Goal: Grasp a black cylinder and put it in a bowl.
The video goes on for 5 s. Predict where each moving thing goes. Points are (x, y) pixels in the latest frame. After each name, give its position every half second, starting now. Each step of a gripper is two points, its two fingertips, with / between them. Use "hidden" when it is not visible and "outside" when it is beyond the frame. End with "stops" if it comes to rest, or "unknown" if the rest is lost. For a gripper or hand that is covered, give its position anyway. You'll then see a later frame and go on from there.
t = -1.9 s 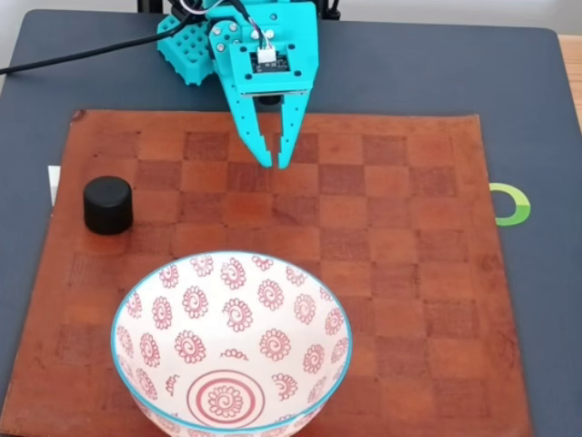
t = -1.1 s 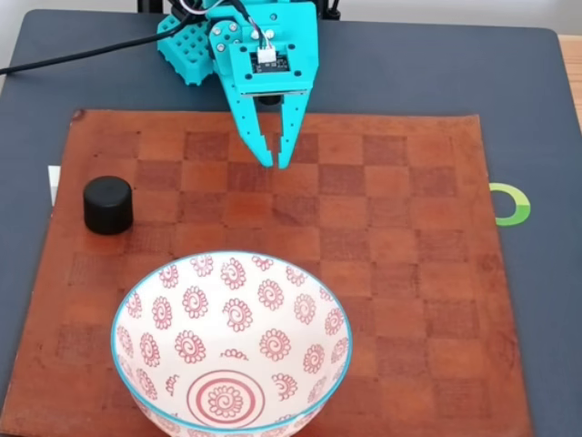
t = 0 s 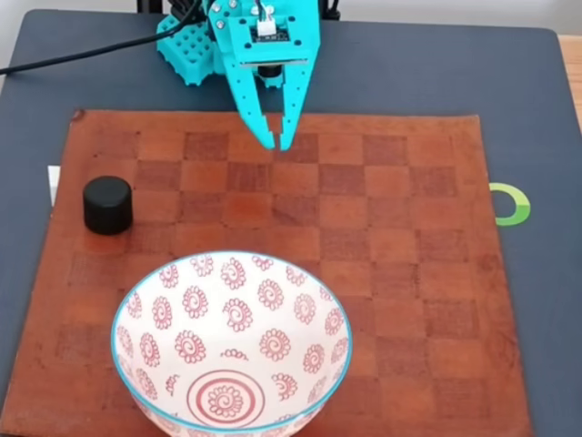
black cylinder: (108, 205) (108, 205) (108, 205) (108, 205) (108, 205) (109, 205) (110, 205) (111, 205) hidden hidden (151, 159)
turquoise gripper: (270, 147)/(285, 149) (268, 134)/(283, 136) (225, 142)/(252, 143) (154, 165)/(201, 164) (83, 188)/(149, 186) (84, 198)/(145, 195) (85, 208)/(141, 203) (86, 218)/(137, 212) (83, 211)/(131, 206) (73, 168)/(123, 163) (119, 172)/(176, 162)

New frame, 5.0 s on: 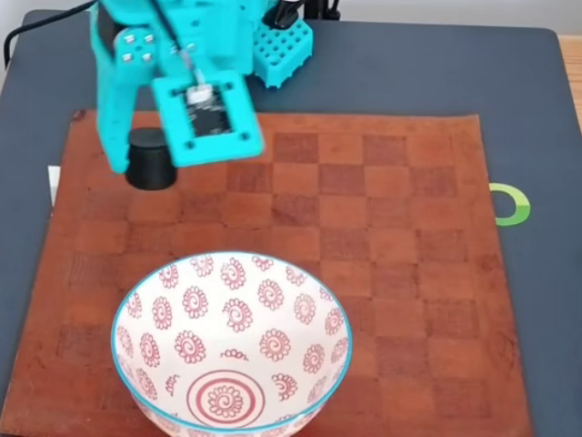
black cylinder: (151, 159) (236, 163) (262, 208) (249, 282) (235, 356) (230, 386) stops
turquoise gripper: (119, 172)/(176, 162) (204, 177)/(265, 166) (223, 206)/(289, 194) (197, 252)/(269, 238) (171, 297)/(250, 282) (186, 296)/(236, 290) (217, 247)/(235, 250) (233, 172)/(250, 175) (249, 96)/(265, 100) (257, 80)/(272, 84) (262, 80)/(276, 82)

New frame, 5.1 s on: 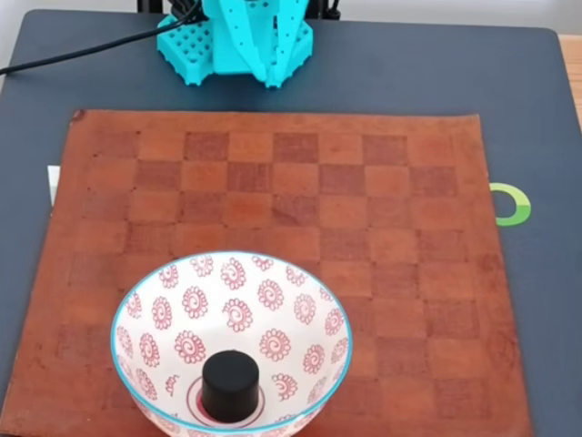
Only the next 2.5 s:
turquoise gripper: (262, 80)/(276, 82) (265, 142)/(280, 144) (266, 151)/(280, 153) (265, 157)/(279, 158) (264, 162)/(278, 164) (263, 167)/(277, 168)

